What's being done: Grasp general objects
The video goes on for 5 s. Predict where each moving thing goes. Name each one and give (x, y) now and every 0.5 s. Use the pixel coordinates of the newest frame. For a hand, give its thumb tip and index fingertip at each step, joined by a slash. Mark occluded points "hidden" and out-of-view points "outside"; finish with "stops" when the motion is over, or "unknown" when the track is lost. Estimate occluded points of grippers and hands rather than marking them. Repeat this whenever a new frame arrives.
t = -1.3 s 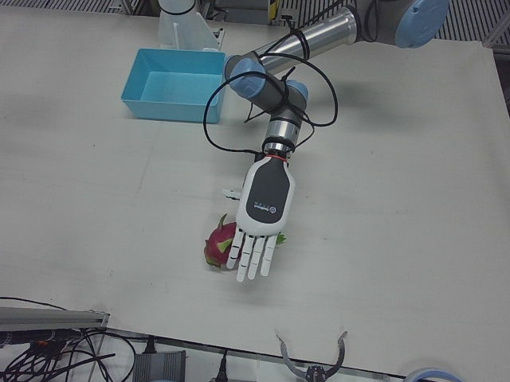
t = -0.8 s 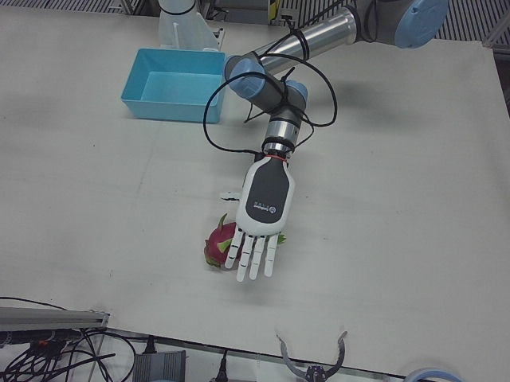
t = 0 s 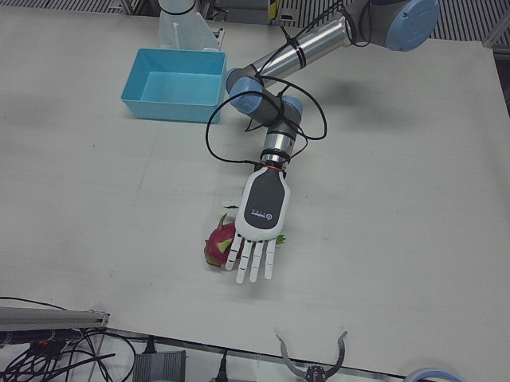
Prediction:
white five-fingered robot hand: (224, 205)/(228, 269) (225, 209)/(227, 271) (225, 214)/(227, 273) (226, 216)/(227, 269) (226, 217)/(229, 261) (226, 219)/(229, 258) (226, 222)/(229, 255) (215, 217)/(218, 248) (209, 212)/(209, 249) (213, 207)/(201, 259) (216, 204)/(197, 267)

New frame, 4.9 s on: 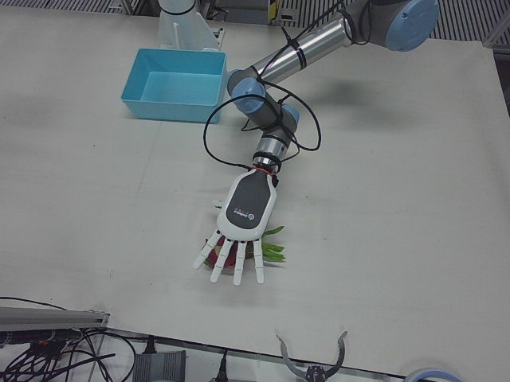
pink dragon fruit with green leaves: (234, 248) (234, 248) (234, 248) (234, 248) (236, 244) (237, 239) (233, 225) (222, 203) (210, 181) (201, 153) (193, 120)
white five-fingered robot hand: (215, 204)/(195, 267) (219, 207)/(201, 270) (222, 209)/(207, 273) (226, 212)/(212, 277) (224, 214)/(215, 271) (221, 216)/(217, 264) (213, 208)/(211, 248) (201, 188)/(196, 223) (188, 169)/(181, 197) (179, 143)/(169, 168) (170, 113)/(160, 136)

